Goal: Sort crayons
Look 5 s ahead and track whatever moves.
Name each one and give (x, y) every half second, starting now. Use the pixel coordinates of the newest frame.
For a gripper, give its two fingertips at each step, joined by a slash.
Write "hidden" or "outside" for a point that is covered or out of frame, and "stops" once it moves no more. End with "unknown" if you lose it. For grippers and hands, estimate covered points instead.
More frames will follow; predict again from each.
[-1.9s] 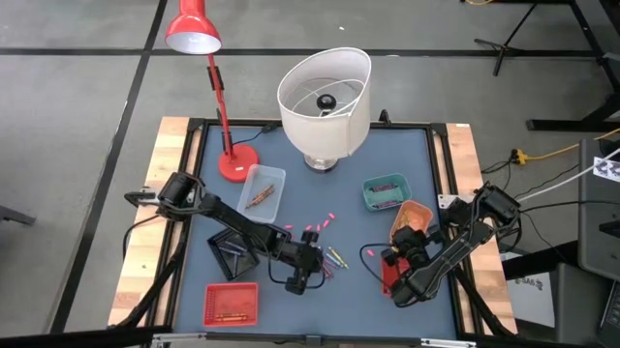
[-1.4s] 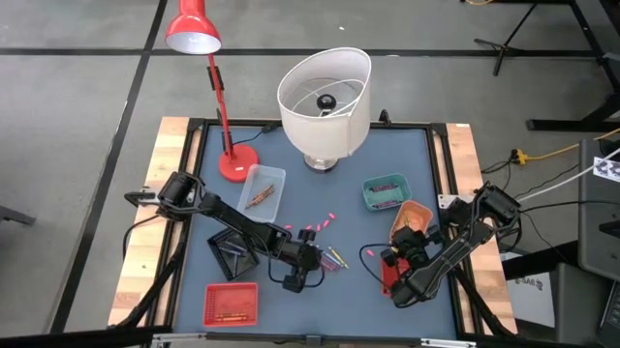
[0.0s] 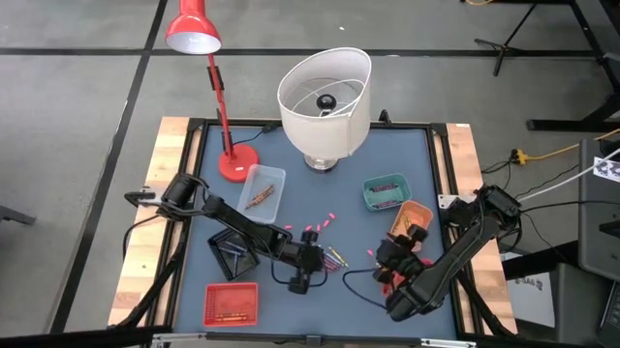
purple crayon: (320, 263) (336, 248) (357, 210) (372, 202) (386, 193) stops
robot's left gripper: (321, 269)/(321, 269) (342, 260)/(342, 260) (360, 212)/(360, 212) (379, 192)/(379, 192) (382, 189)/(383, 192) (375, 204)/(376, 209) (350, 229)/(350, 234) (319, 255)/(318, 261) (315, 259)/(314, 265) stops
robot's right gripper: (383, 238)/(388, 233) (380, 234)/(384, 227) (388, 221)/(391, 213) (391, 215)/(395, 208) (389, 218)/(392, 210) (382, 226)/(385, 219) (373, 237)/(376, 230) (363, 230)/(367, 224) (355, 228)/(358, 222) (352, 231)/(356, 225) (350, 233)/(354, 227)

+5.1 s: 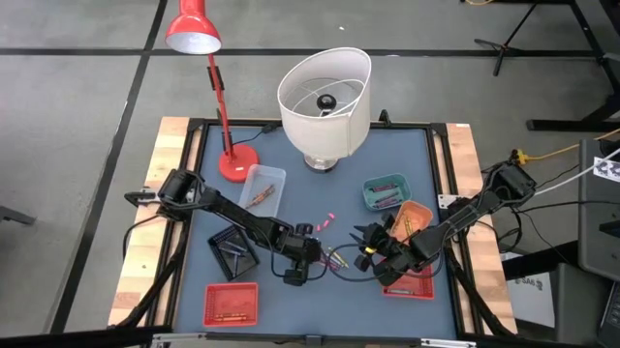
brown crayon: (323, 263) (322, 257) hidden hidden hidden hidden hidden (255, 190) stops
yellow crayon: (338, 257) (340, 251) (341, 241) (343, 231) (343, 231) (343, 231) (343, 231) (343, 231) (343, 231) (343, 231) hidden
blue crayon: (332, 259) (334, 254) (336, 246) (337, 238) stops
purple crayon: (328, 261) (329, 257) (330, 252) stops
robot's left gripper: (313, 259)/(312, 265) (313, 262)/(312, 263) (310, 264)/(310, 264) (294, 223)/(294, 223) (258, 194)/(258, 194) (255, 191)/(258, 194) (272, 198)/(275, 202) (278, 206)/(281, 210) (290, 218)/(293, 222) (294, 229)/(296, 233) (298, 228)/(301, 232)
robot's right gripper: (350, 233)/(354, 227) (350, 233)/(354, 227) (350, 233)/(354, 227) (350, 233)/(354, 228) (348, 231)/(352, 225) (345, 223)/(349, 218) (340, 227)/(343, 221) (341, 233)/(343, 227) (342, 231)/(342, 229) stops

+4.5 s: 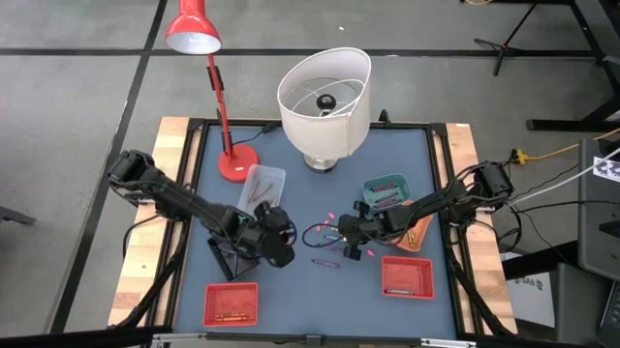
robot's left gripper: (294, 229)/(296, 233) (298, 228)/(301, 232) (299, 228)/(301, 232) (299, 228)/(301, 232) (299, 231)/(301, 236) (299, 231)/(301, 236) (299, 231)/(301, 236) (298, 238)/(300, 242) (304, 240)/(306, 245) (324, 261)/(324, 266) (320, 263)/(320, 268)
robot's right gripper: (342, 231)/(342, 230) (338, 232)/(338, 232) (352, 228)/(352, 227) (388, 221)/(389, 221) (404, 225)/(405, 225) (408, 226)/(409, 225) (407, 227)/(408, 226) (406, 228)/(408, 226) (404, 229)/(410, 224) (402, 228)/(408, 223) (399, 231)/(406, 226)

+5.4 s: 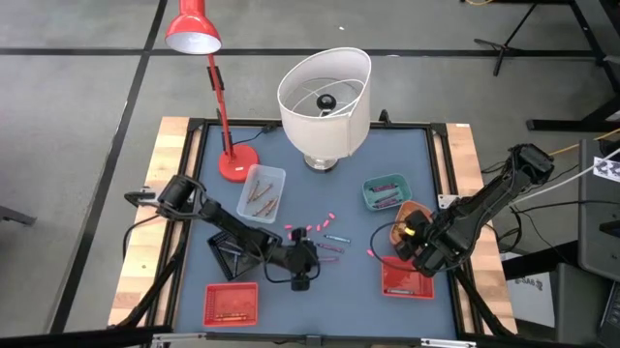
purple crayon: (325, 259) (329, 254) (332, 248) (345, 242) (357, 235) (356, 234) (356, 233) (356, 232) (357, 228) hidden hidden
robot's left gripper: (319, 259)/(320, 264) (319, 257)/(319, 258) (328, 251)/(328, 252) (346, 241)/(346, 242) (352, 238)/(352, 238) (353, 235)/(353, 236) (352, 234)/(353, 235) (353, 234)/(353, 235) (353, 229)/(353, 230) (352, 221)/(353, 227) (347, 224)/(348, 229)
robot's right gripper: (399, 235)/(405, 230) (398, 243)/(403, 237) (385, 251)/(388, 243) (375, 252)/(378, 243) (372, 245)/(374, 236) (366, 236)/(370, 228) (355, 232)/(358, 223) (354, 228)/(356, 224) (355, 226)/(356, 224) (361, 205)/(361, 204) (372, 182)/(373, 181)

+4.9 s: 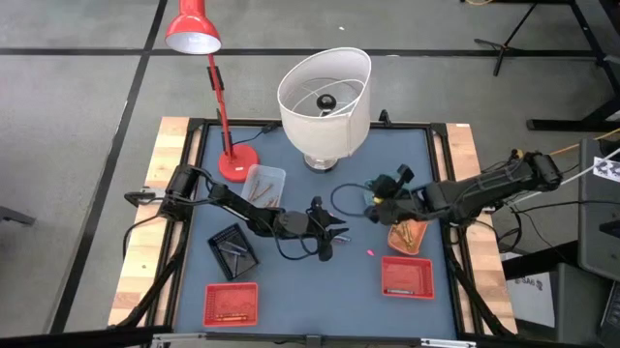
robot's left gripper: (348, 223)/(349, 229) (347, 225)/(348, 230) (347, 225)/(348, 231) (339, 237)/(339, 242) (331, 237)/(331, 243) (324, 238)/(325, 243) (324, 238)/(324, 243) (324, 238)/(325, 243) (324, 238)/(325, 243) (325, 240)/(325, 241) (338, 244)/(338, 244)
robot's right gripper: (370, 185)/(371, 184) (379, 180)/(380, 179) (379, 180)/(380, 179) (379, 180)/(380, 179) (377, 182)/(382, 177) (372, 185)/(377, 180) (361, 202)/(365, 196) (362, 226)/(365, 218) (361, 235)/(364, 227) (361, 235)/(364, 228) (353, 247)/(355, 240)

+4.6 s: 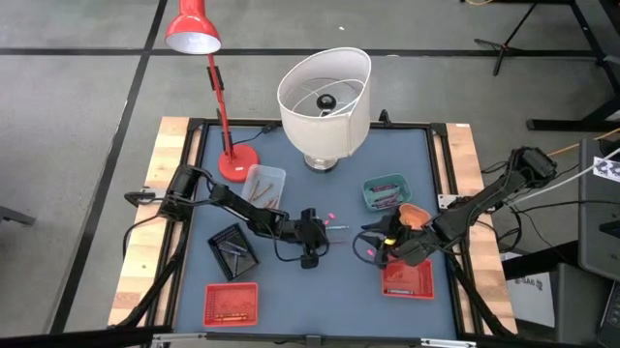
purple crayon: (333, 242) (342, 242) (347, 244) (350, 245) (353, 246) (354, 246) (357, 242) hidden hidden (383, 191) (383, 191)
robot's left gripper: (328, 242)/(328, 242) (339, 244)/(339, 244) (342, 246)/(342, 246) (343, 246)/(343, 247) (344, 248)/(344, 248) (345, 246)/(344, 247) (345, 244)/(345, 247) (344, 240)/(345, 247) (344, 239)/(345, 246) (344, 239)/(344, 246) (339, 228)/(340, 235)
robot's right gripper: (360, 235)/(362, 228) (353, 249)/(355, 242) (353, 248)/(354, 240) (354, 248)/(355, 240) (354, 249)/(355, 242) (354, 246)/(354, 246) (354, 243)/(354, 243) (366, 220)/(366, 219) (382, 194)/(382, 193) (388, 192)/(389, 191) (388, 192)/(389, 191)

